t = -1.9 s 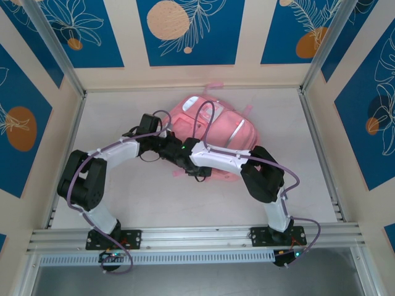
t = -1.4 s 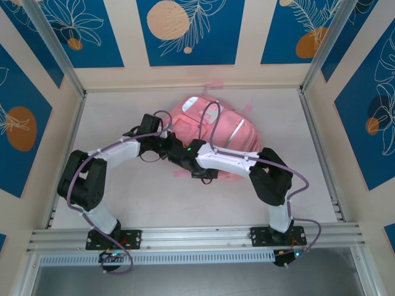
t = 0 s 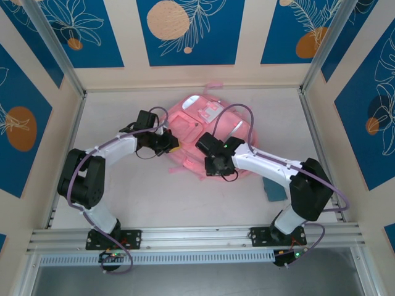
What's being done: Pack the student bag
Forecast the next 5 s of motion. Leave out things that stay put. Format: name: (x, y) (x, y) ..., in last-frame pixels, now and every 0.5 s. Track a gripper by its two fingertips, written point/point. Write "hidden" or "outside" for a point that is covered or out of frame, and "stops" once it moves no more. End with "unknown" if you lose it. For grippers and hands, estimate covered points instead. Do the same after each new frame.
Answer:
pink backpack: (210, 136) (210, 136) (209, 136) (206, 138) (196, 137) (185, 135) (185, 135) (185, 134) (183, 134) (177, 132) (173, 131)
robot's left gripper: (180, 147)/(180, 147) (180, 147)/(180, 147) (178, 147)/(178, 147) (170, 143)/(170, 143) (142, 145)/(150, 137) (147, 155)/(151, 148) (154, 152)/(157, 147) (155, 151)/(155, 150) (143, 148)/(148, 142) (138, 153)/(145, 145) (146, 151)/(147, 150)
robot's right gripper: (212, 171)/(220, 171) (213, 174)/(215, 174) (214, 171)/(215, 171) (228, 167)/(229, 167) (189, 164)/(189, 164) (162, 160)/(163, 160) (162, 160)/(162, 160) (199, 163)/(200, 163) (199, 159)/(200, 159) (161, 159)/(162, 159) (167, 163)/(168, 163)

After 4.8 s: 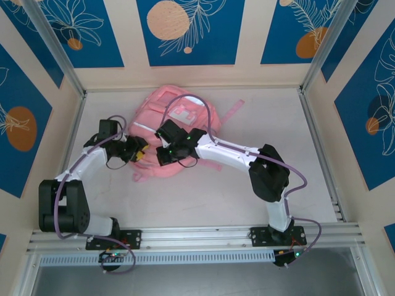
pink backpack: (173, 131) (173, 131) (177, 133) (183, 136) (189, 139) stops
robot's left gripper: (144, 153)/(148, 147) (147, 152)/(147, 151) (144, 153)/(147, 150) (144, 139)/(152, 135) (167, 130)/(174, 127) (179, 128)/(185, 124) (182, 131)/(188, 128) (182, 131)/(188, 128) (183, 132)/(188, 129) (183, 132)/(188, 129) (192, 140)/(194, 139)
robot's right gripper: (161, 160)/(161, 160) (185, 156)/(186, 156) (203, 137)/(203, 137) (223, 132)/(231, 131) (201, 136)/(216, 136) (195, 141)/(209, 140) (201, 156)/(211, 153) (203, 151)/(209, 148) (203, 156)/(209, 152) (205, 155)/(208, 153) (207, 156)/(208, 155)

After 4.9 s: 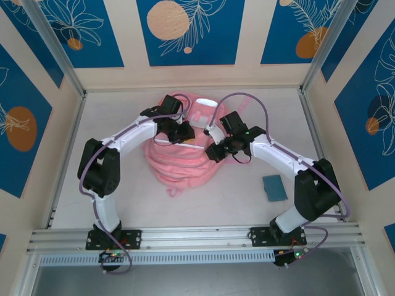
pink backpack: (186, 139) (187, 139) (188, 139) (189, 139) (190, 139) (189, 139) (188, 139) (193, 140) (198, 141) stops
robot's left gripper: (191, 140)/(194, 139) (193, 141)/(194, 141) (191, 139)/(197, 136) (184, 152)/(195, 151) (190, 167)/(197, 167) (192, 165)/(192, 165) (190, 165)/(190, 165) (186, 165)/(186, 165) (204, 165)/(204, 165) (206, 166)/(206, 166) (189, 166)/(189, 166)
robot's right gripper: (207, 155)/(208, 154) (198, 165)/(198, 165) (194, 160)/(202, 157) (211, 144)/(224, 148) (215, 145)/(227, 151) (212, 147)/(222, 153) (202, 152)/(204, 153) (224, 143)/(227, 144) (228, 150)/(235, 159) (218, 152)/(222, 156) (222, 151)/(222, 152)

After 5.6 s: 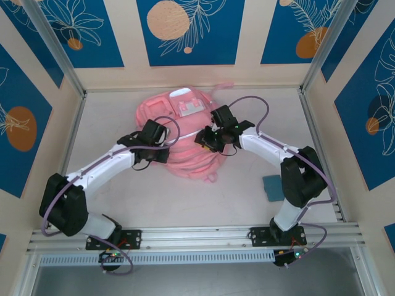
teal wallet: (275, 188) (275, 188) (269, 187) (259, 185) (253, 184) (250, 184) (243, 183) (242, 181) (241, 180) (243, 175) (241, 168)
robot's left gripper: (162, 153)/(164, 154) (139, 146)/(157, 148) (135, 145)/(158, 146) (138, 145)/(161, 146) (140, 146)/(163, 147) (142, 146)/(165, 147) (142, 145)/(165, 146) (144, 146)/(167, 147) (153, 144)/(174, 147) (182, 143)/(195, 151) (195, 141)/(199, 147)
robot's right gripper: (198, 142)/(204, 145) (241, 154)/(259, 163) (264, 176)/(279, 189) (254, 173)/(269, 185) (241, 163)/(257, 171) (242, 172)/(262, 180) (235, 180)/(252, 187) (247, 179)/(256, 186) (247, 180)/(251, 183) (252, 170)/(253, 171) (253, 169)/(254, 169)

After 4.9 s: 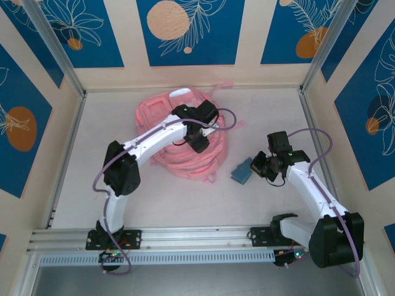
pink backpack: (183, 133) (185, 134) (186, 135) (187, 136) (192, 139) (198, 144) (207, 148) (206, 147) (201, 141) (197, 138) (197, 138)
teal wallet: (244, 171) (230, 159) (217, 147) (203, 135) hidden hidden hidden hidden hidden hidden hidden
robot's left gripper: (194, 141)/(200, 148) (195, 138)/(197, 140) (199, 128)/(199, 128) (201, 126)/(201, 126) (198, 123)/(202, 125) (183, 131)/(194, 133) (175, 155)/(185, 157) (184, 166)/(192, 169) (188, 164)/(193, 166) (181, 156)/(189, 159) (181, 163)/(186, 167)
robot's right gripper: (253, 169)/(254, 169) (251, 165)/(252, 166) (223, 141)/(223, 141) (210, 132)/(210, 133) (201, 127)/(204, 134) (220, 151)/(226, 158) (241, 164)/(241, 165) (237, 155)/(245, 161) (223, 156)/(227, 159) (213, 146)/(219, 151) (215, 145)/(223, 151)

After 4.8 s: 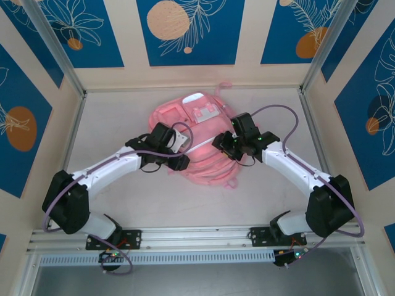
pink backpack: (197, 138) (197, 138) (197, 138) (197, 138) (197, 138) (198, 138) (198, 138) (198, 137) (199, 137) (195, 137) (189, 138)
robot's left gripper: (181, 160)/(187, 164) (182, 166)/(184, 167) (186, 168)/(186, 168) (198, 170)/(198, 170) (182, 158)/(192, 160) (166, 154)/(179, 151) (173, 154)/(184, 149) (180, 152)/(187, 147) (184, 150)/(184, 150) (170, 150)/(175, 146) (147, 153)/(157, 145)
robot's right gripper: (215, 145)/(223, 151) (216, 149)/(224, 155) (211, 165)/(218, 171) (209, 168)/(213, 171) (218, 165)/(224, 168) (198, 165)/(207, 164) (197, 168)/(203, 166) (200, 167)/(201, 166) (208, 164)/(209, 163) (219, 157)/(219, 157) (179, 161)/(180, 161)

